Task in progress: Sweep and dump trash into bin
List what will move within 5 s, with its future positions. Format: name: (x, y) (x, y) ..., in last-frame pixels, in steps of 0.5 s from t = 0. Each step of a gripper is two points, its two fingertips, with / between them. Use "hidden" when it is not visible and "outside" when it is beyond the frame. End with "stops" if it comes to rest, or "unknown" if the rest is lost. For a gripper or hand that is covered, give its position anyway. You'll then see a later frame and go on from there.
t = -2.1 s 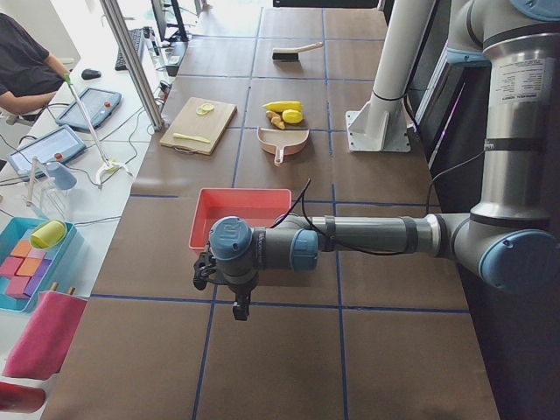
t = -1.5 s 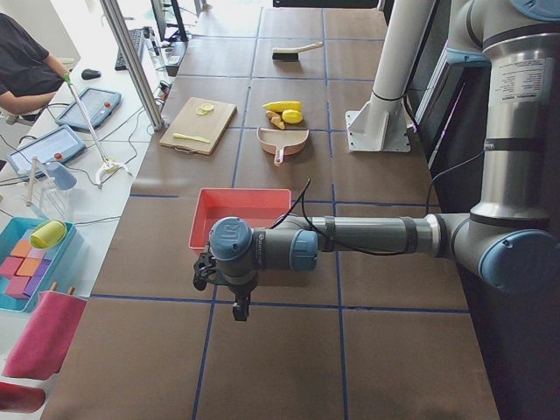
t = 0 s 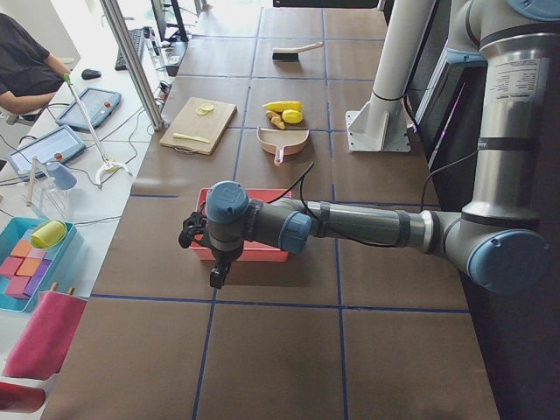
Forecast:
robot's left gripper: (221, 283)/(234, 254) (220, 242)/(237, 219) (218, 207)/(238, 189) (220, 181)/(242, 166) (227, 174)/(248, 161) (230, 171)/(251, 157) stops
robot's right gripper: (278, 7)/(279, 1) (276, 5)/outside (275, 8)/(277, 3) (275, 16)/(279, 11) (286, 31)/(290, 25) (302, 47)/(305, 40) (306, 52)/(309, 44) (307, 54)/(309, 46) stops

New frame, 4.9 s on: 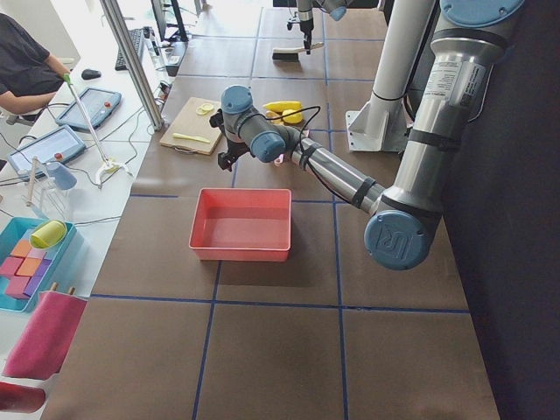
robot's left gripper: (231, 170)/(252, 157) (231, 170)/(252, 157) (231, 169)/(252, 157) (231, 168)/(252, 156) (236, 155)/(258, 145) (255, 147)/(278, 141) (265, 147)/(287, 145) (264, 147)/(285, 146) (265, 154)/(286, 153) (267, 156)/(288, 155) (271, 158)/(292, 157)

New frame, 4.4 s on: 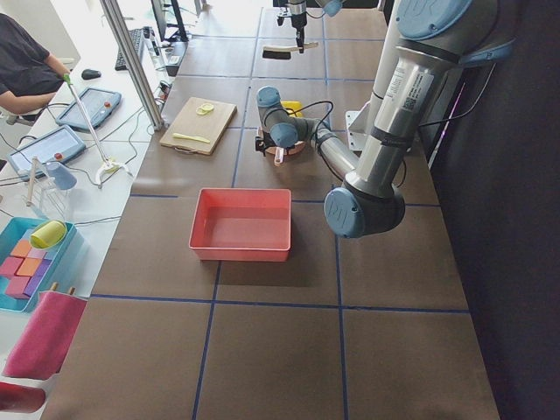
hand brush with black bristles: (284, 51) (284, 51) (284, 51) (284, 51) (286, 56) (288, 61) (290, 67) (296, 72) (301, 79) (304, 88) (304, 98)
robot's left gripper: (266, 156)/(287, 155) (271, 158)/(292, 157) (267, 157)/(288, 157) (270, 158)/(286, 158) (278, 159)/(285, 158) stops
robot's right gripper: (302, 53)/(302, 50) (302, 52)/(303, 50) (302, 52)/(303, 50) (302, 52)/(302, 50) (302, 52)/(303, 50) (304, 58)/(305, 55) (310, 68)/(310, 65) (316, 73)/(315, 69) (319, 77)/(319, 73) (321, 86)/(321, 82) (319, 97)/(319, 93)

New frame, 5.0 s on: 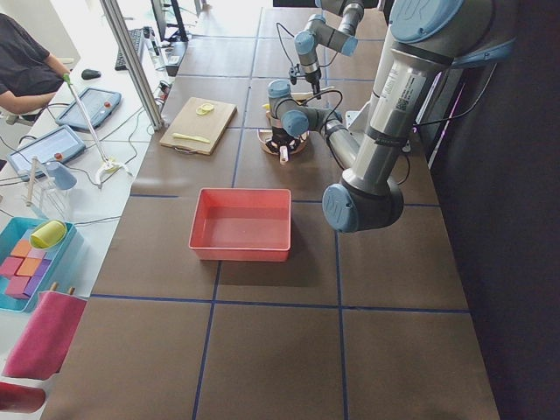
hand brush with black bristles: (304, 98) (304, 101) (304, 104) (303, 106) (303, 109) (302, 112) (299, 111) (292, 102) (284, 90) (281, 80) (280, 70)
beige dustpan: (283, 143) (283, 142) (284, 141) (285, 139) (285, 138) (285, 137) (285, 136) (285, 136) (286, 134) (285, 132) (284, 129)
yellow corn cob: (283, 107) (282, 111) (282, 115) (281, 119) (281, 121) (280, 124) (280, 125) (280, 125) (281, 124) (280, 121) (279, 118)
robot's right gripper: (319, 97)/(319, 93) (319, 104)/(319, 100) (320, 107)/(319, 103) (321, 112)/(320, 108) (318, 121)/(318, 117) (318, 123)/(318, 119) (318, 118)/(317, 115) (311, 103)/(311, 100) (305, 93)/(305, 90) (302, 87)/(303, 85) (302, 72)/(302, 70)

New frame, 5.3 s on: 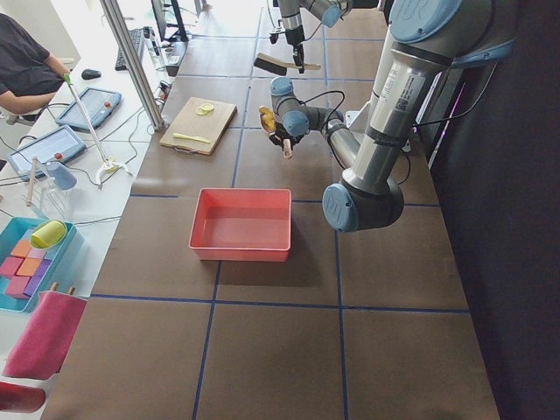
hand brush with black bristles: (280, 64) (275, 57) (269, 51) (265, 47) (264, 45) (266, 44) (273, 42) (281, 41) (285, 40) (288, 40) (290, 40)
beige dustpan: (283, 127) (263, 126) (243, 128) (233, 161) (231, 188) (228, 210) (225, 223) (221, 236) (219, 235) (217, 231) (216, 222)
yellow corn cob: (278, 116) (257, 117) (236, 120) (229, 151) (230, 175) (231, 196) (233, 209) (234, 223) stops
yellow toy potato: hidden hidden hidden hidden hidden hidden hidden (254, 234) (260, 230) (269, 225) (275, 221)
brown ginger root: (267, 117) (244, 114) (223, 113) (214, 146) (213, 174) (214, 196) (220, 205) (225, 214) stops
robot's left gripper: (279, 145)/(287, 144) (265, 142)/(273, 140) (252, 156)/(261, 154) (244, 189)/(254, 187) (245, 221)/(256, 218) (248, 249)/(259, 247) (243, 264)/(254, 263) (233, 263)/(245, 263) (221, 256)/(233, 258) (222, 245)/(235, 247) (220, 240)/(233, 243)
robot's right gripper: (300, 68)/(300, 65) (294, 62)/(295, 60) (290, 60)/(290, 57) (287, 57)/(287, 54) (285, 56)/(286, 53) (284, 55)/(285, 53) (292, 53)/(292, 50) (302, 47)/(302, 44) (306, 44)/(306, 42) (308, 44)/(308, 41) (312, 43)/(311, 40)

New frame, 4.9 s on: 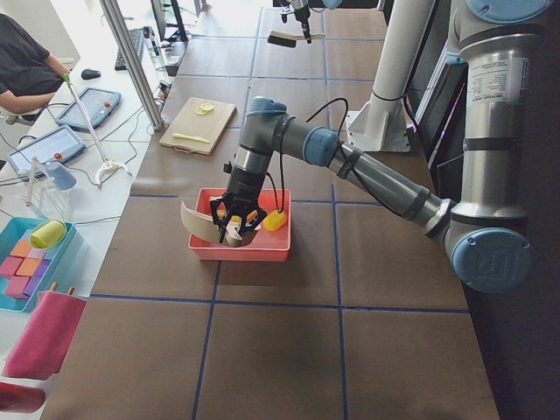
hand brush with black bristles: (290, 39) (290, 42) (290, 44) (290, 46) (289, 48) stops
beige dustpan: (216, 228) (217, 207) (218, 186) (220, 165) (222, 158) (224, 152) (233, 147) (241, 144) (255, 142) (272, 140) (278, 140)
robot's left gripper: (221, 242)/(233, 244) (217, 232)/(229, 234) (217, 212)/(229, 213) (218, 184)/(229, 185) (223, 173)/(233, 173) (226, 169)/(236, 170) (232, 168)/(242, 168) (239, 161)/(248, 162) (255, 156)/(263, 157) (273, 156)/(280, 156) (278, 160)/(285, 159)
robot's right gripper: (311, 43)/(310, 40) (313, 45)/(313, 43) (313, 46)/(312, 43) (308, 48)/(308, 46) (305, 52)/(305, 49) (304, 52)/(304, 49) (303, 52)/(304, 45) (297, 45)/(298, 37) (286, 36)/(288, 29) (279, 26)/(283, 20) (277, 23)/(281, 16)

